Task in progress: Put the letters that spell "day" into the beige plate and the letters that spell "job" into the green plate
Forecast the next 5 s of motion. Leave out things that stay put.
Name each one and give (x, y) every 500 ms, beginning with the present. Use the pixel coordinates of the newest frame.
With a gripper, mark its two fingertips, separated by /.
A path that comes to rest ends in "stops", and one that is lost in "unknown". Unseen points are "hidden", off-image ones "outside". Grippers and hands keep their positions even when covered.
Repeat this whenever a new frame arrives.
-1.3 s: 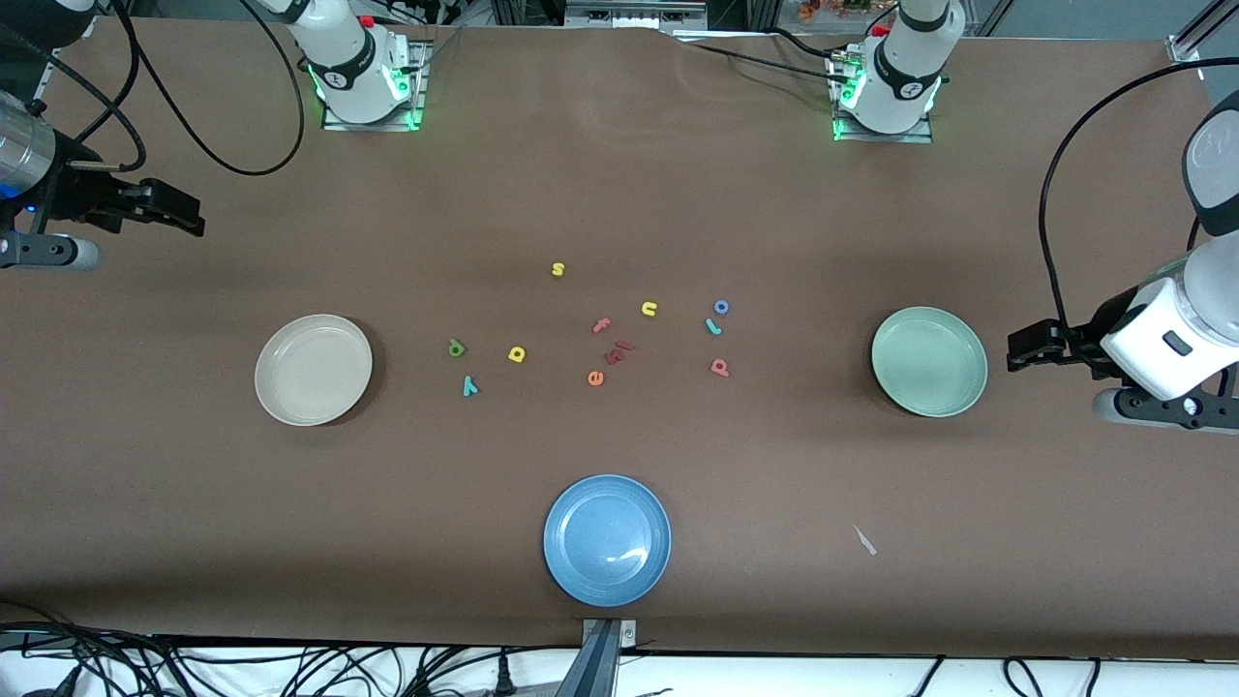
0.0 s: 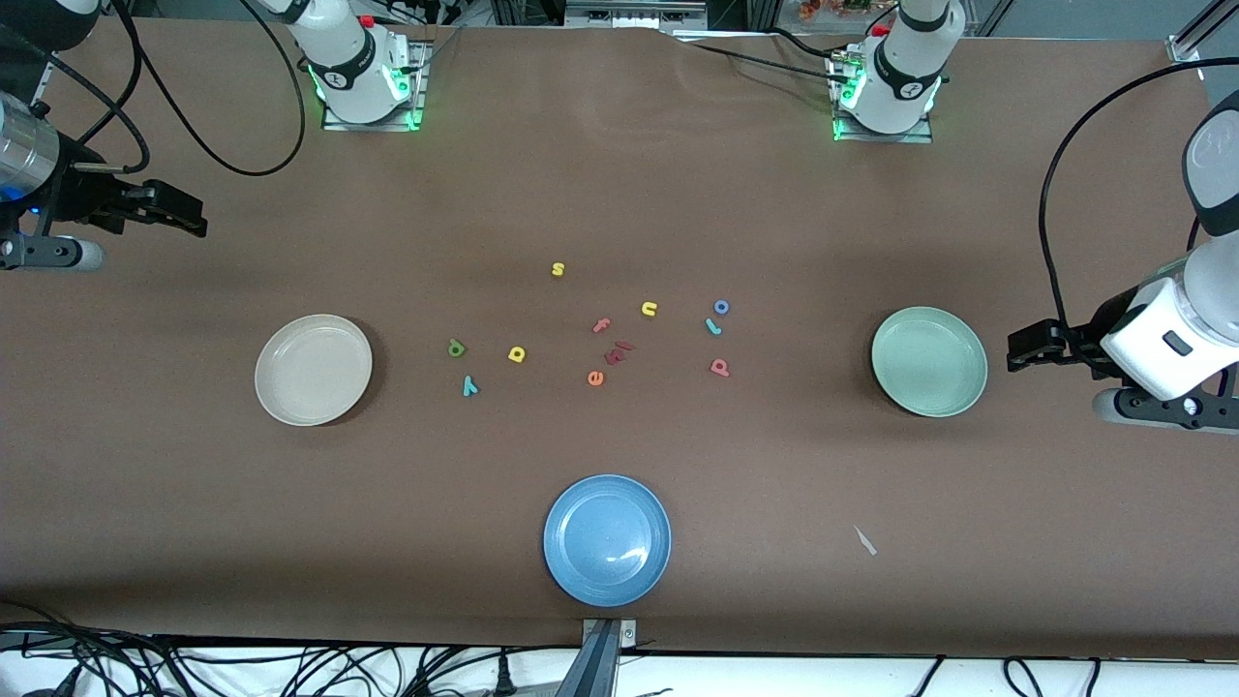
robot's left gripper: (1012, 363)/(1090, 370) (1012, 363)/(1090, 370) (1012, 363)/(1090, 370) (1024, 364)/(1102, 370) (1006, 331)/(1080, 338) (885, 306)/(948, 314) (781, 317)/(837, 312) (732, 320)/(777, 305) (711, 314)/(746, 301) (712, 311)/(735, 302) (712, 311)/(733, 303)
robot's right gripper: (126, 227)/(201, 230) (127, 227)/(202, 229) (127, 227)/(202, 229) (127, 227)/(202, 229) (130, 227)/(205, 229) (181, 238)/(254, 235) (249, 269)/(319, 264) (347, 297)/(410, 300) (438, 315)/(493, 325) (470, 324)/(520, 336) (487, 336)/(534, 348)

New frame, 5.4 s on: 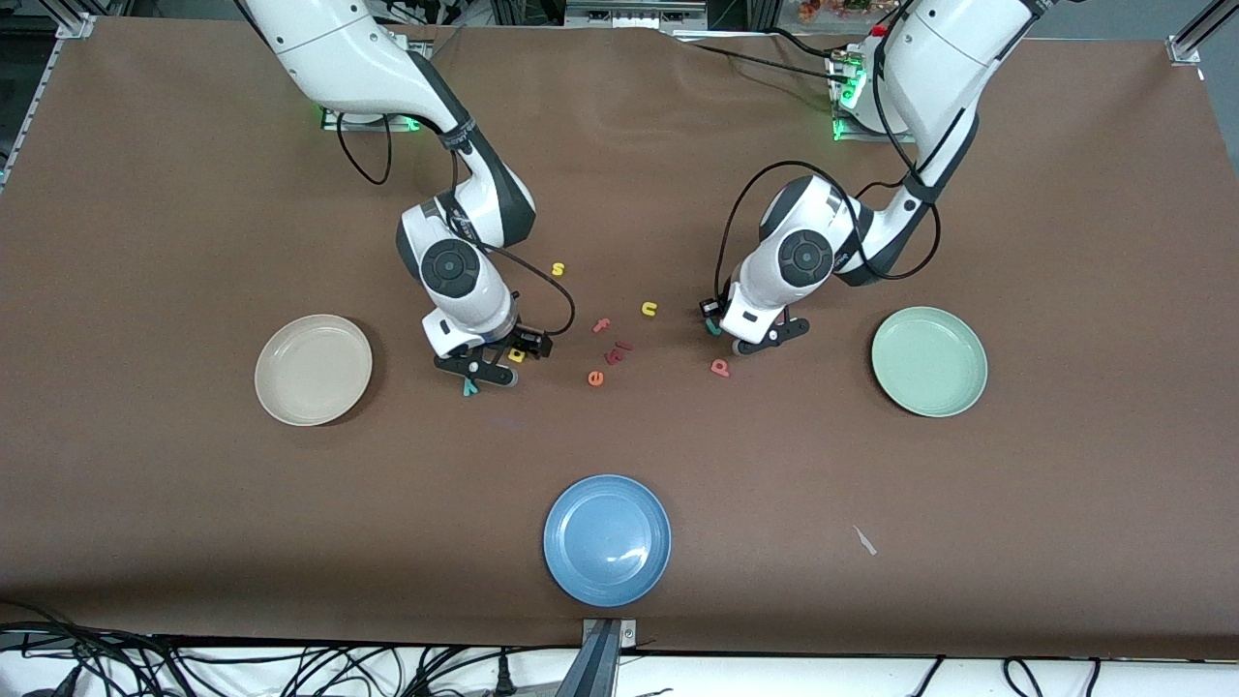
yellow letter d: (517, 354) (517, 354) (517, 354) hidden (457, 350) hidden hidden hidden (319, 362) stops
robot's left gripper: (715, 308)/(727, 304) (730, 317)/(742, 314) (837, 319)/(851, 317) (917, 336)/(930, 335) (889, 346)/(929, 342) (798, 343)/(842, 318) (736, 354)/(770, 319) (709, 352)/(739, 315) (703, 341)/(724, 316) (705, 332)/(714, 321) (722, 338)/(726, 334)
robot's right gripper: (491, 343)/(536, 354) (497, 351)/(531, 359) (508, 357)/(522, 361) (504, 361)/(519, 364) (423, 365)/(439, 366) (332, 357)/(348, 355) (300, 362)/(326, 356) (336, 361)/(387, 353) (391, 354)/(441, 351) (419, 350)/(467, 347) (429, 348)/(472, 345)

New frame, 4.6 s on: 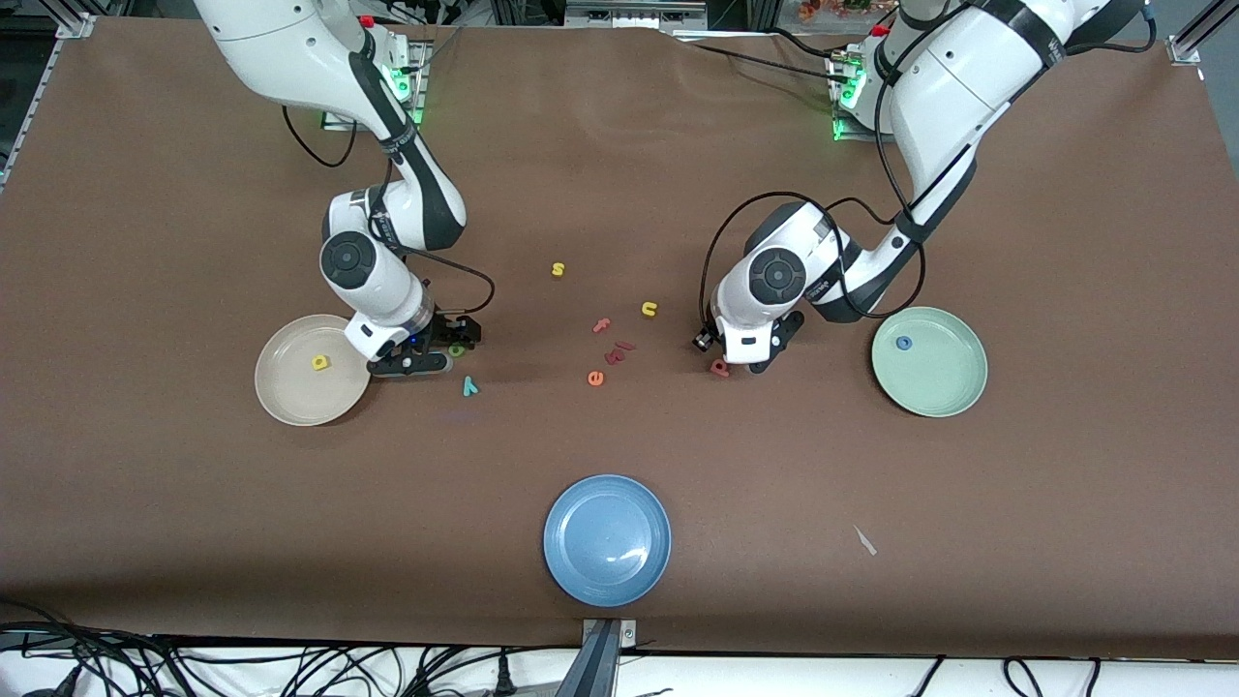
green letter a: (455, 348) (455, 348) (455, 348) (455, 348) hidden hidden hidden hidden hidden hidden (347, 360)
robot's left gripper: (707, 329)/(711, 324) (735, 342)/(739, 338) (863, 345)/(868, 341) (952, 340)/(958, 337) (935, 342)/(948, 336) (875, 361)/(917, 332) (765, 380)/(797, 341) (719, 395)/(749, 357) (714, 392)/(737, 361) (708, 385)/(727, 359) (705, 380)/(719, 360)
robot's right gripper: (421, 349)/(469, 345) (431, 349)/(470, 346) (438, 350)/(464, 348) (443, 350)/(461, 349) (447, 349)/(463, 348) (392, 359)/(409, 356) (334, 359)/(356, 353) (334, 366)/(386, 354) (403, 376)/(454, 367) (431, 386)/(481, 384) (443, 388)/(482, 387)

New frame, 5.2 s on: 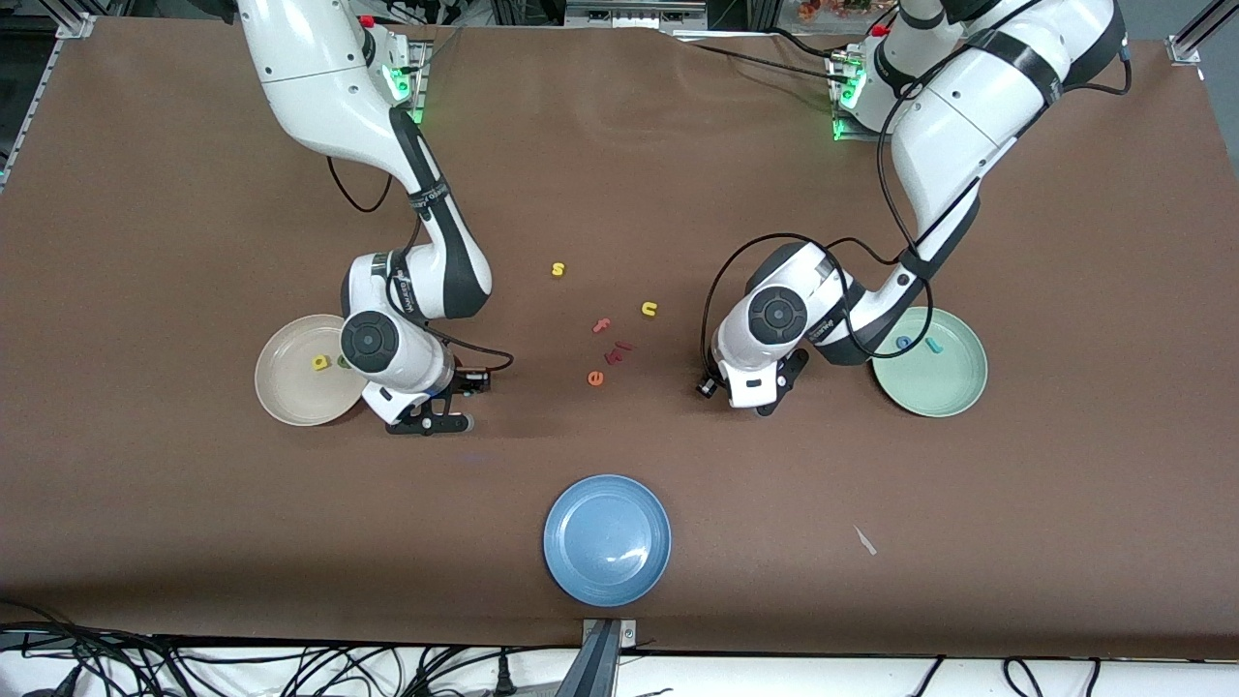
teal letter y: (468, 385) (468, 385) (468, 385) (468, 385) hidden hidden (333, 364) (333, 364) (333, 364) hidden (333, 364)
robot's left gripper: (708, 377)/(716, 365) (740, 375)/(749, 364) (862, 350)/(875, 340) (929, 359)/(942, 350) (922, 370)/(935, 361) (928, 405)/(963, 378) (960, 404)/(1012, 376) (995, 376)/(1062, 370) (950, 370)/(1020, 372) (954, 372)/(1024, 374) (937, 381)/(1007, 381)
robot's right gripper: (448, 389)/(479, 388) (457, 389)/(476, 388) (461, 389)/(474, 388) (459, 393)/(473, 392) (383, 389)/(397, 387) (311, 361)/(324, 357) (294, 362)/(335, 353) (322, 351)/(378, 344) (336, 319)/(396, 314) (311, 295)/(376, 290) (251, 247)/(322, 239)

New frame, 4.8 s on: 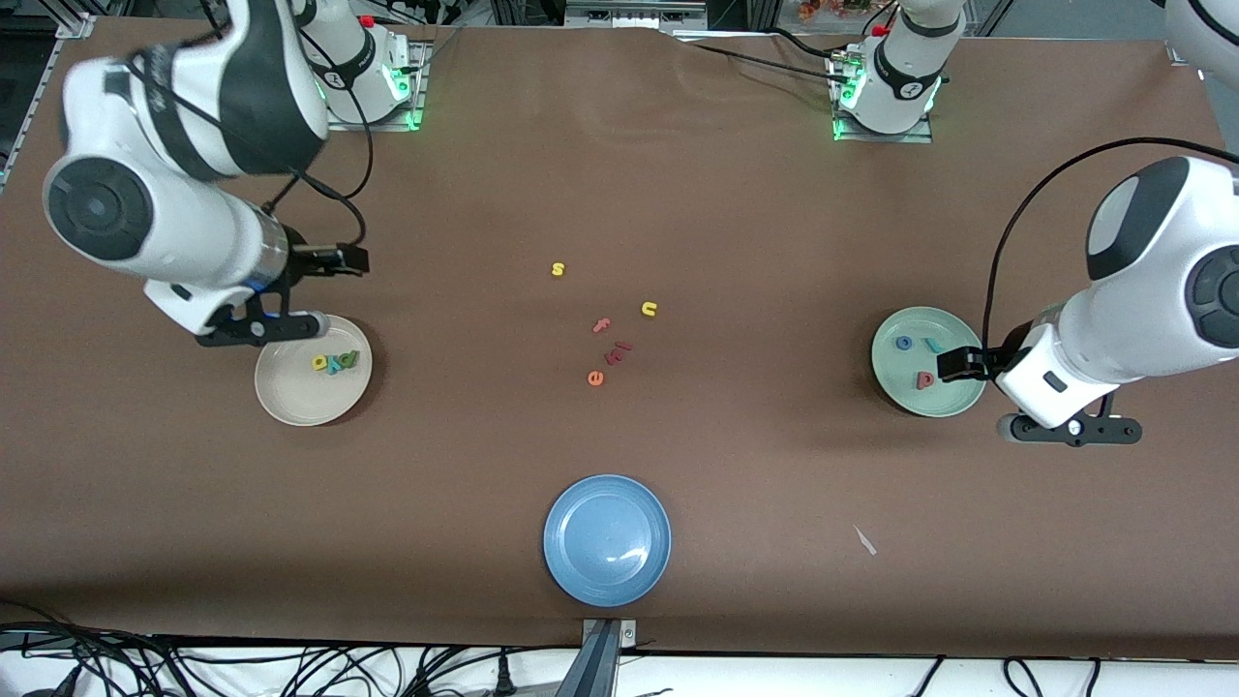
robot's left gripper: (946, 373)/(1016, 375) (935, 382)/(1003, 377) (952, 382)/(1021, 370) (944, 379)/(1012, 367) (937, 375)/(1006, 363) (946, 369)/(1015, 368) (963, 372)/(1034, 374) (985, 375)/(1058, 382) stops
robot's right gripper: (285, 273)/(354, 268) (207, 231)/(280, 225) (124, 215)/(200, 212) (115, 213)/(192, 211) stops

